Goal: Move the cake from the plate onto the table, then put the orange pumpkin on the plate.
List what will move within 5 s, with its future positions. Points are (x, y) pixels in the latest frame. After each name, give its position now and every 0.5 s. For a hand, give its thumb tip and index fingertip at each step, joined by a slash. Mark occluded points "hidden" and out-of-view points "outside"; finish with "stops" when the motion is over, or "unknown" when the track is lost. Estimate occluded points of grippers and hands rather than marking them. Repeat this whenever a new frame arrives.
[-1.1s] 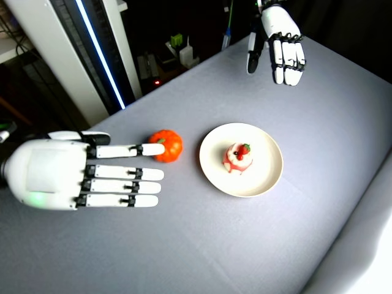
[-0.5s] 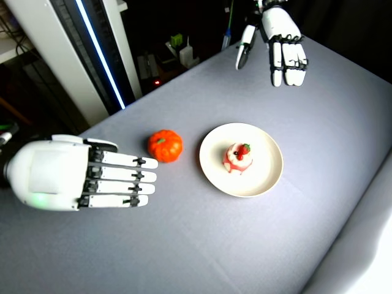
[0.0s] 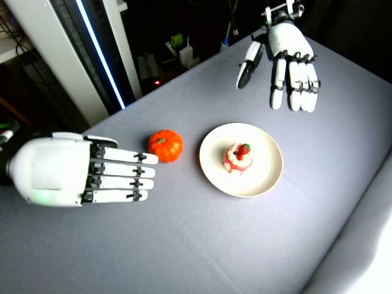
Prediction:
small strawberry cake: (238, 159) (238, 159) (238, 159) (238, 159) (247, 140) (259, 116) (268, 90) (260, 99) stops
left robot hand: (117, 145)/(158, 159) (118, 147)/(159, 159) (118, 151)/(149, 161) (117, 154)/(142, 159) (117, 155)/(141, 157) (117, 154)/(140, 157) (119, 145)/(151, 157) (119, 146)/(152, 156) (142, 130)/(174, 133) (160, 130)/(185, 129) (159, 132)/(183, 132)
right robot hand: (239, 88)/(276, 109) (230, 116)/(262, 151) (228, 134)/(252, 175) (230, 143)/(244, 178) (243, 127)/(251, 159) (258, 105)/(263, 134) (262, 80)/(271, 107) (248, 86)/(275, 112) (242, 74)/(281, 90) (244, 66)/(288, 73) (246, 66)/(288, 73)

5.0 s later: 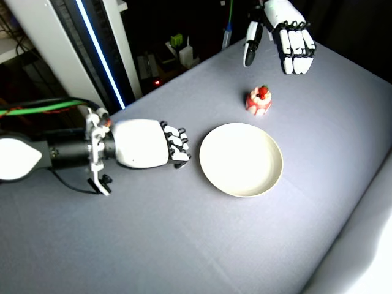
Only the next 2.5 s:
orange pumpkin: hidden hidden hidden (176, 140) hidden (237, 171)
left robot hand: (159, 132)/(183, 132) (159, 133)/(182, 134) (163, 132)/(188, 135) (178, 131)/(203, 134) (230, 134)/(249, 131) (243, 138)/(272, 140)
right robot hand: (246, 66)/(288, 73) (246, 66)/(287, 75) (244, 66)/(286, 76) (242, 67)/(285, 77) (242, 69)/(284, 80) (243, 71)/(283, 82)

